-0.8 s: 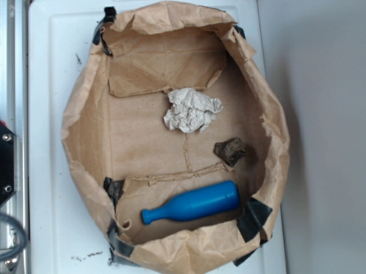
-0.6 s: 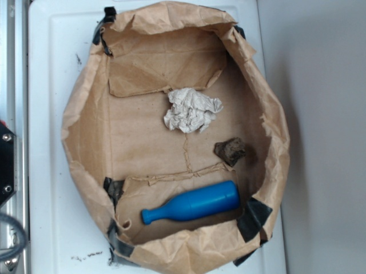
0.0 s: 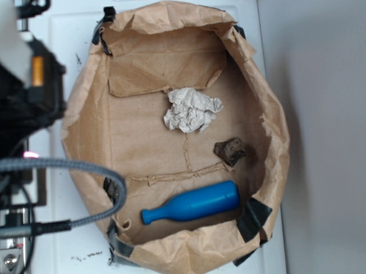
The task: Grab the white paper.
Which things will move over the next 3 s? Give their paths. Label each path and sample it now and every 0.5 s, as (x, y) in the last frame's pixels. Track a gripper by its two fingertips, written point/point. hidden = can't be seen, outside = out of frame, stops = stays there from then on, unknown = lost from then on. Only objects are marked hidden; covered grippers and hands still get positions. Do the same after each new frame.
robot's right gripper: (32, 88)/(33, 175) (34, 88)/(33, 175) (156, 78)/(135, 142) (183, 83)/(168, 136) (185, 82)/(171, 135) (190, 88)/(175, 133) (199, 87)/(188, 124)

